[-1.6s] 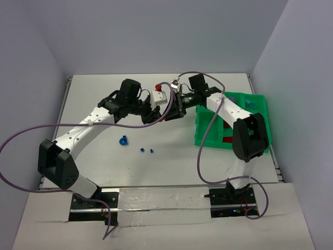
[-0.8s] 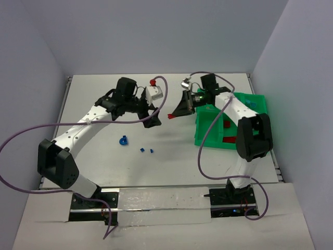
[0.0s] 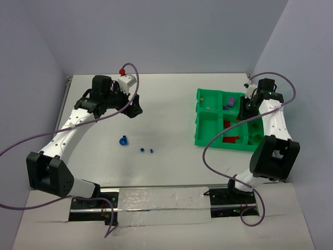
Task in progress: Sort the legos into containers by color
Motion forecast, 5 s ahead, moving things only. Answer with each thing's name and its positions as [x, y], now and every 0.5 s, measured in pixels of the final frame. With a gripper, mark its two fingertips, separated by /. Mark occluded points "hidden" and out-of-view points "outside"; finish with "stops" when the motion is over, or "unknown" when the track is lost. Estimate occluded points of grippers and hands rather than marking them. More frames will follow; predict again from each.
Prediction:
small red lego brick: [238, 119] [231, 125] [227, 130] stops
blue arch lego piece: [123, 141] [123, 141] [123, 141] [123, 141] [123, 141] [124, 141] [126, 141] [130, 143] [129, 144] [133, 139] [143, 127]
robot's left gripper: [130, 102]/[142, 111] [127, 106]/[140, 114] [118, 126]/[131, 133] [114, 134]/[129, 138] [121, 138]/[130, 140] [123, 139]/[131, 141] [126, 139]/[131, 140] [129, 141]/[136, 143] [130, 142]/[135, 144] [133, 141]/[135, 142] [146, 126]/[148, 128]
robot's right gripper: [238, 119]/[240, 119] [234, 118]/[242, 118] [217, 114]/[232, 113] [212, 115]/[227, 114] [212, 115]/[227, 114] [212, 116]/[227, 115] [212, 116]/[228, 115] [212, 116]/[228, 115] [212, 116]/[228, 115] [206, 117]/[219, 117] [178, 117]/[185, 117]

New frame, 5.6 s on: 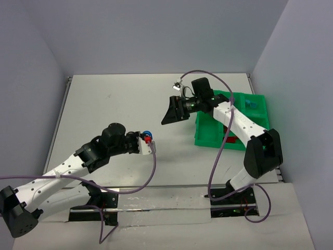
blue arch lego piece: [147, 135] [148, 136] [149, 136] [150, 136] [153, 134] [158, 129] [194, 120] [211, 123] [202, 133] [200, 135] hidden
robot's left gripper: [148, 137]/[149, 140] [150, 137]/[150, 140] [151, 138]/[151, 141] [151, 138]/[151, 141] [151, 135]/[151, 147] [147, 127]/[151, 146] [127, 99]/[143, 111] [125, 110]/[139, 117] [121, 118]/[135, 123] [117, 118]/[131, 120] [115, 117]/[129, 118]
robot's right gripper: [161, 123]/[169, 122] [152, 132]/[157, 128] [152, 134]/[154, 132] [151, 136]/[152, 135] [151, 134]/[151, 134] [160, 127]/[160, 127] [203, 117]/[203, 117] [210, 121]/[210, 121] [200, 124]/[209, 122] [164, 141]/[169, 136] [149, 155]/[154, 151]

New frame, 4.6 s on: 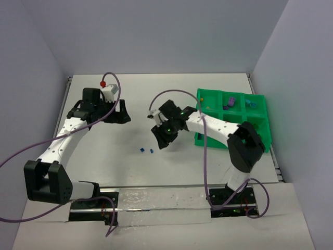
robot's left gripper: [116, 118]/[130, 119] [115, 117]/[129, 118] [114, 117]/[128, 118] [114, 117]/[128, 118] [117, 117]/[130, 120] [122, 118]/[135, 123] [121, 118]/[134, 123] [107, 115]/[120, 113] [102, 113]/[115, 110] stops
robot's right gripper: [159, 148]/[164, 143] [149, 155]/[153, 150] [149, 152]/[153, 149] [151, 151]/[152, 150] [185, 116]/[186, 115] [208, 120]/[211, 120] [200, 121]/[207, 119] [150, 145]/[155, 140] [136, 150]/[143, 143] [138, 150]/[143, 145] [139, 151]/[144, 147]

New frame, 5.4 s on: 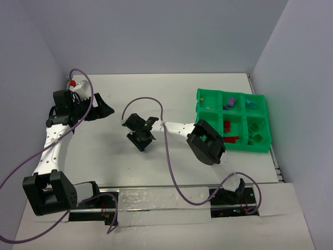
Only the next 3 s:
small square blue lego: [142, 150] hidden hidden hidden hidden [204, 128] [204, 128]
robot's left gripper: [101, 113]/[114, 110] [101, 113]/[114, 110] [102, 113]/[114, 111] [121, 113]/[134, 115] [125, 111]/[139, 114] [122, 108]/[136, 111] [105, 104]/[122, 108]
robot's right gripper: [140, 151]/[143, 147] [141, 151]/[143, 150] [160, 127]/[161, 126] [202, 109]/[204, 108] [206, 124]/[209, 123] [199, 117]/[215, 113] [204, 108]/[222, 105]

